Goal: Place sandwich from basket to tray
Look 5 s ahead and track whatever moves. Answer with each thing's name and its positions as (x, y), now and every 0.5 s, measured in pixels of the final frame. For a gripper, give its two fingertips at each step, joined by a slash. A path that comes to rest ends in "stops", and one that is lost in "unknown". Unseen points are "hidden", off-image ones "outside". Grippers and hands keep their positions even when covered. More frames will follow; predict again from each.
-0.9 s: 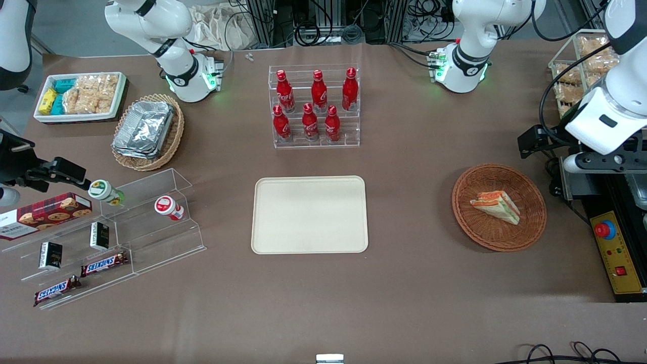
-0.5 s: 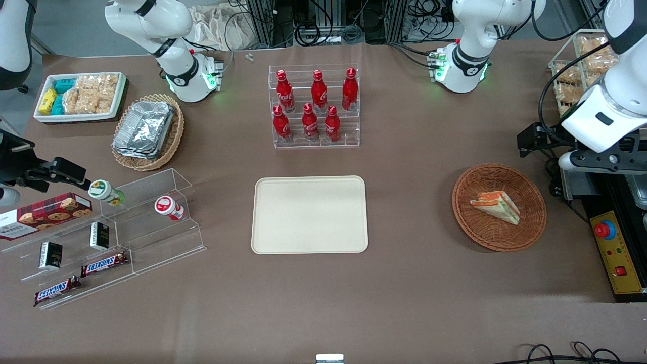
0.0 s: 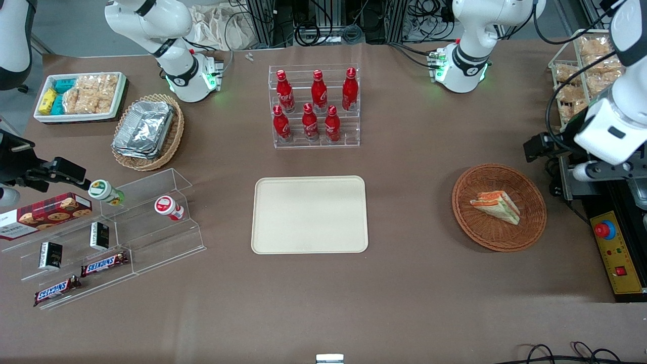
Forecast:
wrapped triangular sandwich: (497, 206) (497, 206) (497, 206) (497, 206) (497, 206) (501, 204) (484, 174) (424, 169) (375, 176) (366, 189) (357, 202)
gripper: (528, 159)/(570, 157) (537, 175)/(571, 159) (511, 199)/(536, 179) (500, 211)/(515, 188) (491, 213)/(504, 191) (497, 207)/(502, 198) (493, 169)/(498, 164) (402, 157)/(409, 155) (362, 169)/(368, 169) (354, 187)/(360, 187) (350, 194)/(356, 194)

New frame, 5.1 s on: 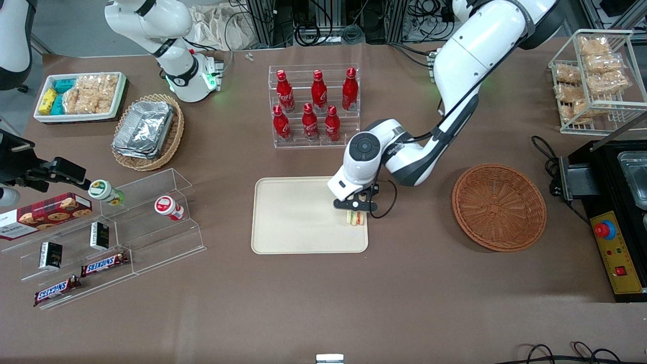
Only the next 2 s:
gripper: (351, 196)/(357, 197) (344, 198)/(363, 200) (345, 198)/(374, 200) (396, 178)/(431, 175) (469, 141)/(510, 140)

